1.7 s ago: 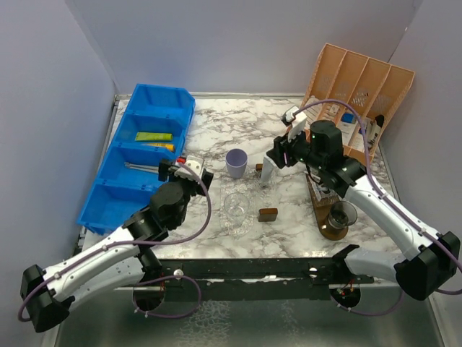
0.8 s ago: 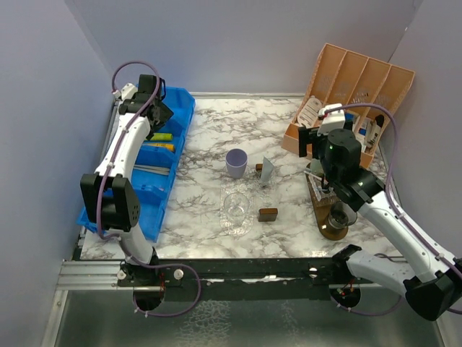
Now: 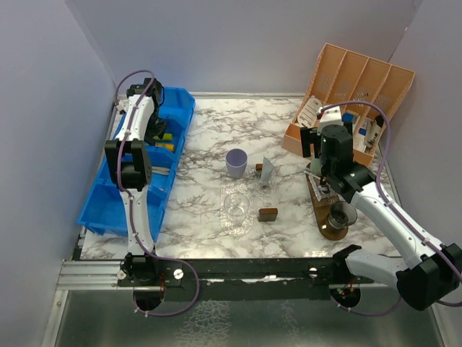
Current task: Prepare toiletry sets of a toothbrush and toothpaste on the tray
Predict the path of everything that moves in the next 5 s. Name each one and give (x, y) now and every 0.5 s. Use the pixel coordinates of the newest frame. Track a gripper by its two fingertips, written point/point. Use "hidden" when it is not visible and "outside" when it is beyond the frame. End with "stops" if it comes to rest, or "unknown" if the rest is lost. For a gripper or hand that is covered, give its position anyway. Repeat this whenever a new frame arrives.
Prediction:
white toothpaste tube with orange cap: hidden hidden hidden (148, 135) (154, 114) (188, 113) (226, 141) (244, 162) (244, 165) (246, 166) (270, 170)
robot's left gripper: (153, 147)/(160, 139) (158, 151)/(164, 142) (159, 149)/(161, 145) (155, 141)/(157, 138) (150, 118)/(153, 114) (207, 129)/(213, 128) (228, 157)/(232, 162) (234, 175)/(237, 181) (233, 179)/(236, 184) (231, 177)/(235, 186) (213, 158)/(227, 179)
robot's right gripper: (310, 139)/(339, 136) (316, 138)/(344, 135) (317, 138)/(345, 136) (314, 139)/(342, 136) (312, 138)/(340, 136) (306, 144)/(332, 139) (278, 178)/(292, 164) (265, 167)/(270, 158) (250, 162)/(252, 158) (251, 156)/(252, 155) (284, 164)/(285, 163)

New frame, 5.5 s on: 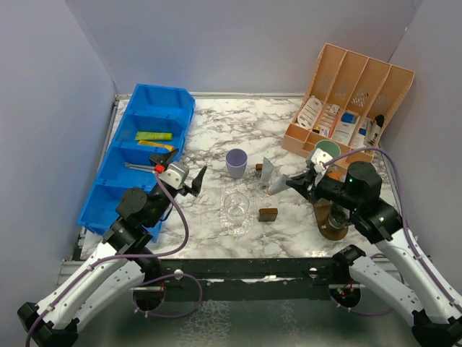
white toothpaste tube with orange cap: (279, 184) (275, 193) (273, 197) stops
robot's left gripper: (181, 149)/(206, 165) (178, 148)/(204, 164) (178, 148)/(204, 164) (177, 148)/(204, 163) (176, 148)/(203, 163) (178, 149)/(204, 164) (167, 156)/(194, 162) (143, 152)/(167, 142) (133, 167)/(139, 159) (141, 173)/(144, 168) (146, 175)/(148, 170)
robot's right gripper: (287, 181)/(288, 180) (281, 190)/(281, 188) (279, 192)/(279, 191) (274, 193)/(274, 192) (271, 195)/(272, 192) (273, 180)/(278, 170) (293, 158)/(309, 147) (301, 145)/(321, 139) (310, 145)/(333, 140) stops

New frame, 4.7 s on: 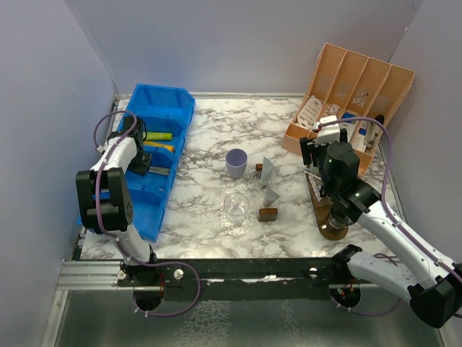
grey toothbrush: (147, 169) (146, 170) (146, 171) (146, 172) (145, 173) (144, 171) (139, 160) (132, 142) (148, 132) (201, 129) (236, 136)
robot's left gripper: (144, 175)/(146, 170) (148, 174)/(149, 170) (150, 173)/(152, 168) (151, 176)/(153, 170) (151, 175)/(151, 173) (147, 176)/(147, 173) (141, 167)/(142, 165) (128, 148)/(129, 146) (145, 133)/(148, 132) (208, 133)/(210, 134) (237, 139)/(239, 141)
robot's right gripper: (308, 142)/(331, 137) (310, 142)/(332, 137) (310, 142)/(333, 137) (312, 141)/(335, 137) (312, 141)/(335, 137) (312, 141)/(336, 137) (310, 142)/(334, 137) (302, 143)/(327, 136) (301, 139)/(331, 132) (310, 156)/(338, 145) (332, 165)/(365, 153)

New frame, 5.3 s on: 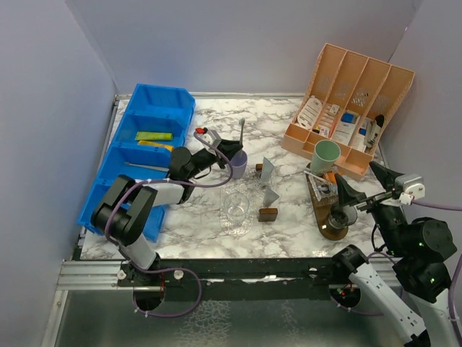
grey toothbrush: (240, 140) (243, 148) (245, 155) stops
robot's left gripper: (241, 141)/(242, 143) (241, 149)/(243, 150) (232, 151)/(238, 158) (218, 133)/(228, 141) (171, 141)/(187, 135) (141, 160)/(147, 152) (140, 168)/(147, 160) (139, 185)/(146, 175) (145, 180)/(148, 175) (146, 175)/(147, 172) (149, 169)/(151, 164)
robot's right gripper: (336, 172)/(369, 160) (339, 173)/(373, 162) (339, 173)/(373, 162) (330, 173)/(362, 161) (306, 146)/(336, 136) (299, 129)/(330, 122) (307, 127)/(336, 122) (309, 118)/(338, 114) stops

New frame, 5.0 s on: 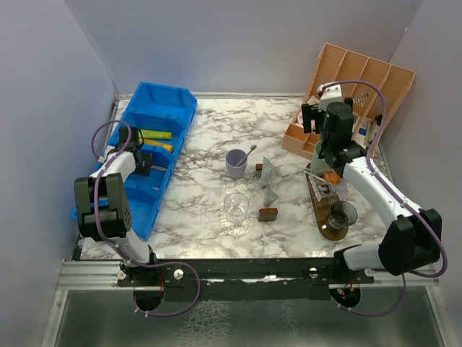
grey toothbrush: (144, 166) (144, 166) (144, 166) (144, 167) (144, 167) (143, 169) (141, 172) (141, 177) (140, 179) (140, 177) (141, 173)
robot's left gripper: (149, 170)/(150, 165) (151, 168)/(152, 164) (151, 168)/(152, 162) (151, 172)/(152, 167) (151, 170)/(152, 168) (149, 174)/(150, 171) (145, 172)/(146, 170) (139, 158)/(139, 158) (146, 172)/(148, 167) (149, 182)/(152, 173) (150, 174)/(151, 170)

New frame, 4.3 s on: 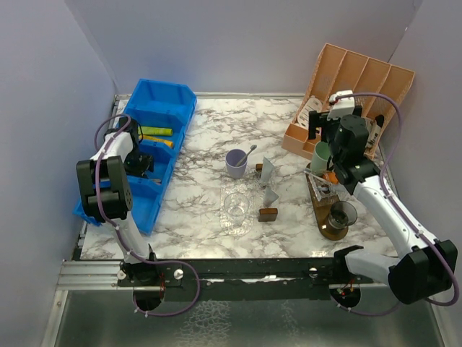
grey toothbrush: (140, 179) (141, 174) (141, 170) (141, 169) (141, 170) (141, 172) (141, 172) (141, 172) (140, 171) (139, 169) (141, 164)
robot's left gripper: (147, 180)/(151, 171) (150, 177)/(152, 171) (149, 173)/(151, 168) (150, 171)/(151, 168) (148, 173)/(149, 171) (145, 168)/(145, 167) (152, 177)/(155, 170) (153, 176)/(154, 173) (152, 176)/(153, 173) (150, 173)/(151, 170) (148, 169)/(149, 167)

